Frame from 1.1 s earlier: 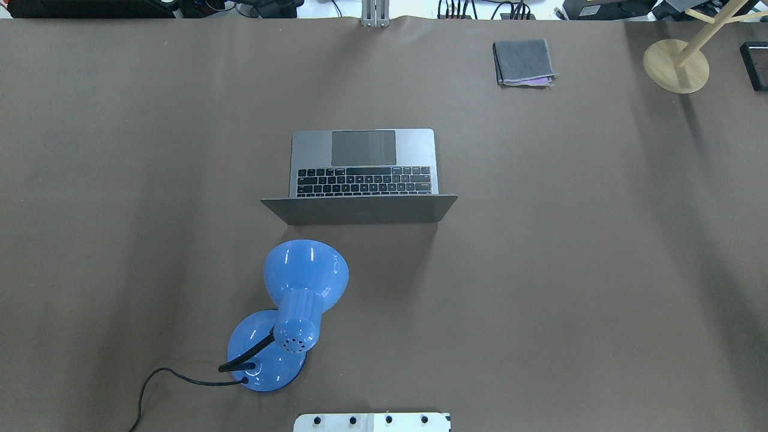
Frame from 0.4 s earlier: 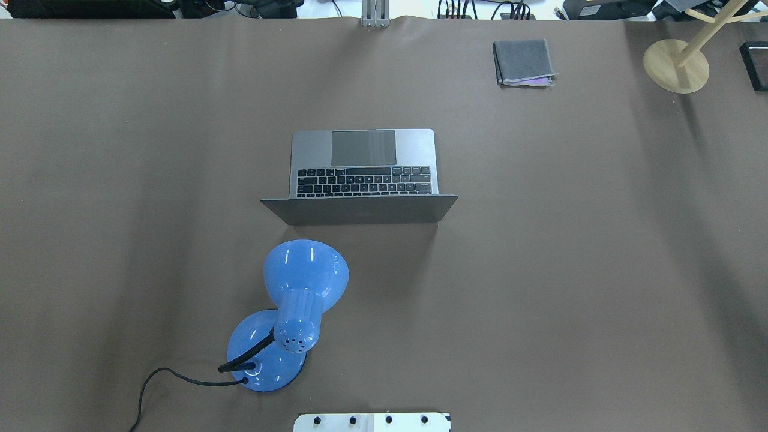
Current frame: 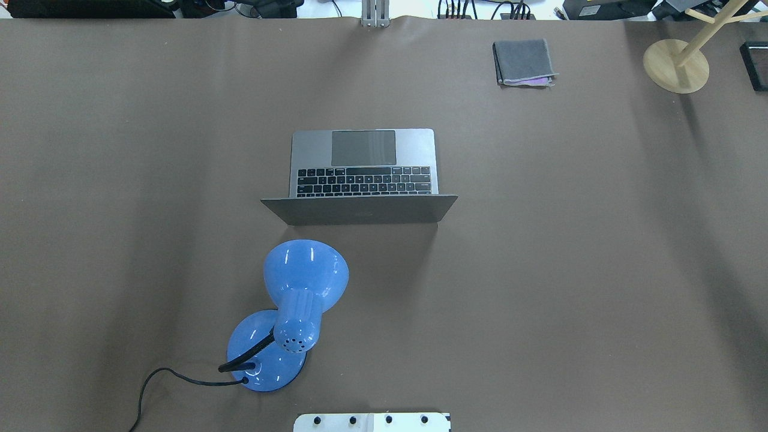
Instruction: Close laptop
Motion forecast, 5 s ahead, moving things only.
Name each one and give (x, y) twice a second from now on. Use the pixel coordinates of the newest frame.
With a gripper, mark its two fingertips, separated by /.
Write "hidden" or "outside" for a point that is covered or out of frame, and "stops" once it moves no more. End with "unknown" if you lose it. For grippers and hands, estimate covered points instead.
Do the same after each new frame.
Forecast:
robot's left gripper: outside outside outside outside outside outside (135, 199)/(135, 199) (234, 247)/(234, 247) (274, 250)/(274, 250) (287, 234)/(287, 234) (291, 207)/(291, 207)
robot's right gripper: outside outside outside outside outside (647, 184)/(684, 183) (515, 224)/(515, 224) (466, 239)/(466, 239) (451, 219)/(451, 219) (443, 195)/(443, 195) (437, 173)/(437, 173)

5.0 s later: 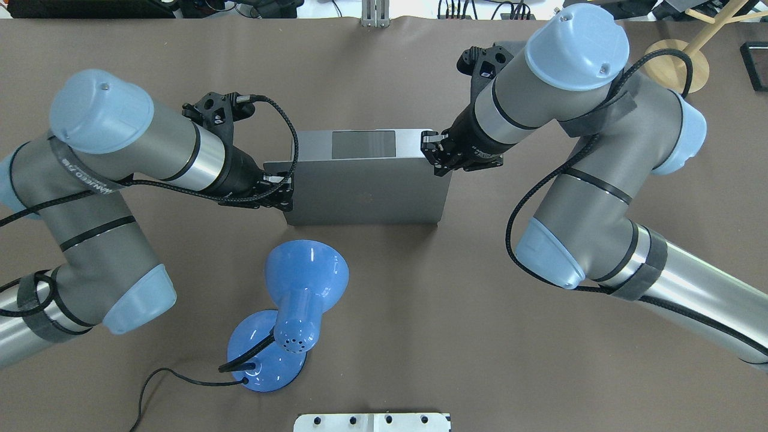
robot's left gripper: (291, 207)/(291, 207) (298, 156)/(298, 156) (305, 133)/(305, 133) (311, 137)/(311, 137) (273, 126)/(280, 126) (91, 139)/(133, 146) outside outside outside outside outside
robot's right gripper: (437, 173)/(437, 173) (426, 146)/(426, 146) (415, 135)/(415, 135) (415, 138)/(415, 138) (432, 124)/(441, 127) (556, 110)/(591, 120) (695, 141)/(736, 142) outside outside outside outside

